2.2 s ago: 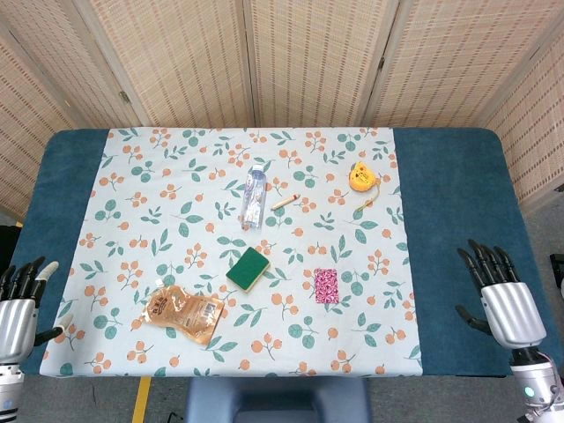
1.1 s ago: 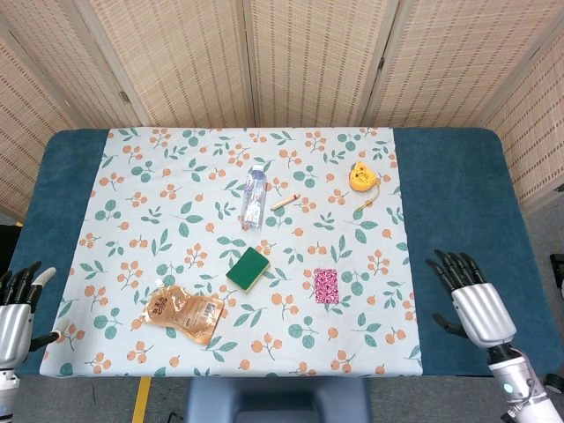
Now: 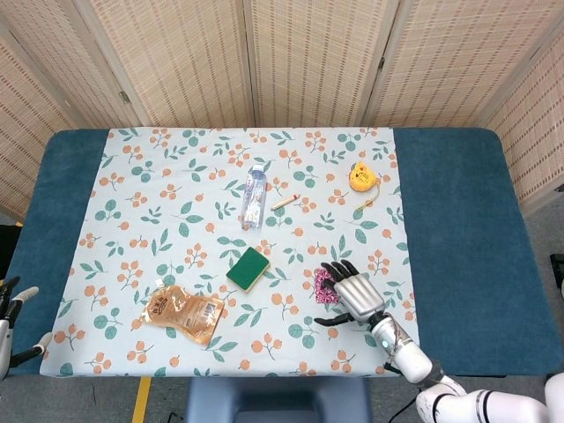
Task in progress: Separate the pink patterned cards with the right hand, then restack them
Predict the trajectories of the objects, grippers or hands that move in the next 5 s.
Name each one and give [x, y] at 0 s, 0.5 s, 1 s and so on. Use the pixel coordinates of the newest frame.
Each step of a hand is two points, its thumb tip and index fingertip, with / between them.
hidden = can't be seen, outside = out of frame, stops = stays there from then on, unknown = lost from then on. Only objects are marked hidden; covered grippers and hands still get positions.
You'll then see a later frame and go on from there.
pink patterned card: [326, 286] [326, 286] [335, 286] [345, 289] [352, 288] [356, 287] [357, 285] [363, 284] hidden hidden [365, 284]
right robot hand: [315, 320]/[323, 283] [307, 318]/[315, 285] [321, 315]/[330, 282] [334, 321]/[343, 286] [341, 319]/[351, 284] [346, 316]/[357, 282] [341, 312]/[352, 279] [339, 308]/[349, 273] [331, 302]/[335, 258] [325, 295]/[325, 246] [324, 286]/[325, 238]

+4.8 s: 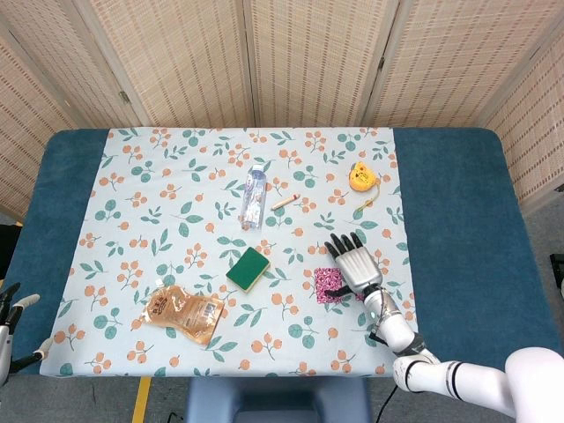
pink patterned card: [330, 285] [328, 271] [329, 268] [329, 264] [327, 256] [327, 249] [325, 240] stops
right robot hand: [325, 293]/[325, 243] [322, 277]/[325, 229] [333, 285]/[333, 235] [332, 284]/[333, 235] [329, 275]/[331, 227] [328, 265]/[330, 218] [326, 257]/[330, 211] [330, 256]/[333, 208] [337, 285]/[337, 234] [323, 298]/[321, 252] [320, 295]/[321, 254]

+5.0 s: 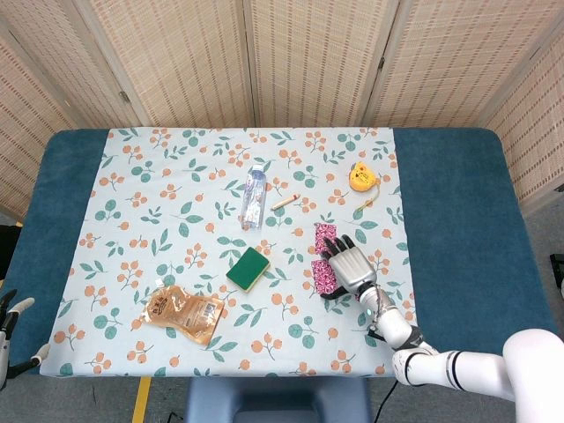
pink patterned card: [324, 277] [324, 277] [324, 277] [325, 277] [328, 276] [341, 274] [369, 281] [365, 282] stops
right robot hand: [320, 295]/[321, 254] [321, 296]/[321, 255] [324, 294]/[321, 254] [325, 294]/[321, 254] [329, 293]/[326, 255] [341, 292]/[342, 254] [366, 298]/[373, 264] [364, 299]/[368, 264] [364, 300]/[366, 263] [364, 303]/[364, 263] [350, 283]/[350, 243]

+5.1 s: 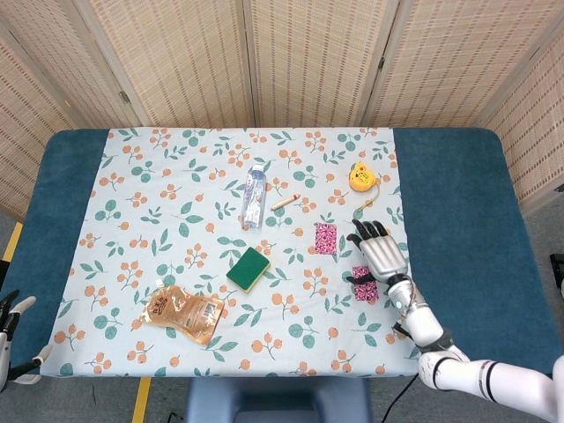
pink patterned card: [326, 239] [326, 239] [326, 239] [326, 239] [326, 240] [328, 243] [345, 261] [365, 281] stops
right robot hand: [346, 278]/[347, 238] [327, 259]/[328, 219] [317, 256]/[320, 217] [317, 256]/[320, 218] [319, 256]/[322, 220] [322, 260]/[324, 223] [341, 279]/[342, 241] [362, 299]/[361, 262] [363, 301]/[361, 264] [362, 301]/[361, 263] [363, 300]/[360, 259]

